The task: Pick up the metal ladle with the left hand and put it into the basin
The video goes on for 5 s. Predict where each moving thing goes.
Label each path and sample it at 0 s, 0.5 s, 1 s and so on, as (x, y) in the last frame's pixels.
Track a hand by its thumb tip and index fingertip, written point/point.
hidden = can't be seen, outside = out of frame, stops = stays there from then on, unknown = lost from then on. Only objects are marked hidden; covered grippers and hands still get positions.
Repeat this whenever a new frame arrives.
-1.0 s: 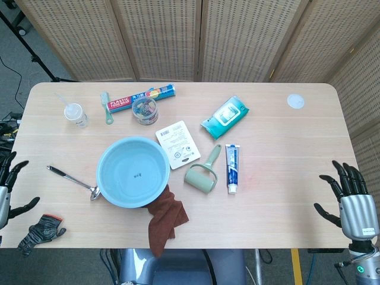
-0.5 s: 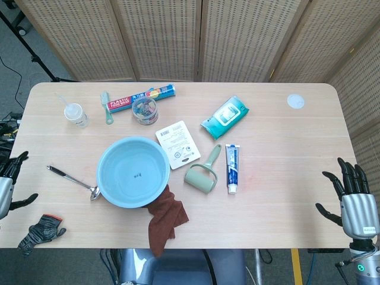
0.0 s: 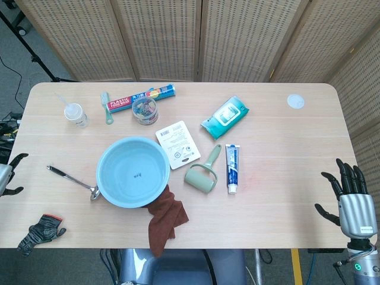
metal ladle: (75, 182) (75, 182) (75, 182) (75, 182) (75, 181) (71, 181) (60, 187) (61, 186) (81, 172) (109, 157) (125, 157)
left robot hand: (23, 188)/(27, 154) (43, 182)/(48, 162) (54, 179)/(58, 165) (58, 178)/(63, 166) (60, 175)/(62, 169) (54, 172)/(56, 168) (42, 175)/(44, 172) (42, 174)/(45, 170) (62, 159)/(65, 155) (92, 143)/(95, 139) (110, 142)/(113, 137)
right robot hand: (316, 205)/(322, 173) (316, 205)/(322, 173) (317, 205)/(323, 173) (317, 205)/(323, 173) (318, 205)/(324, 173) (317, 205)/(323, 173) (316, 206)/(323, 174) (317, 206)/(324, 174) (320, 204)/(328, 172) (326, 202)/(335, 170) (330, 201)/(340, 169)

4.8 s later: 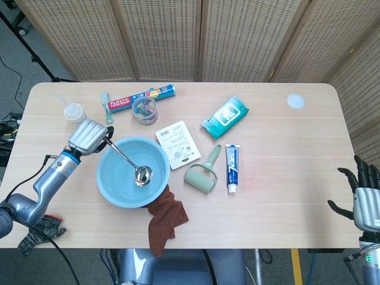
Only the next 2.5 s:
metal ladle: (123, 156) (128, 160) (133, 162) (136, 160) (130, 159) (123, 157)
left robot hand: (106, 141)/(109, 138) (115, 143)/(119, 136) (123, 145)/(128, 135) (124, 144)/(131, 133) (117, 141)/(124, 131) (108, 140)/(114, 128)
right robot hand: (328, 201)/(338, 169) (331, 201)/(342, 168) (334, 200)/(346, 168) (334, 201)/(346, 169) (330, 202)/(340, 170) (328, 203)/(338, 171)

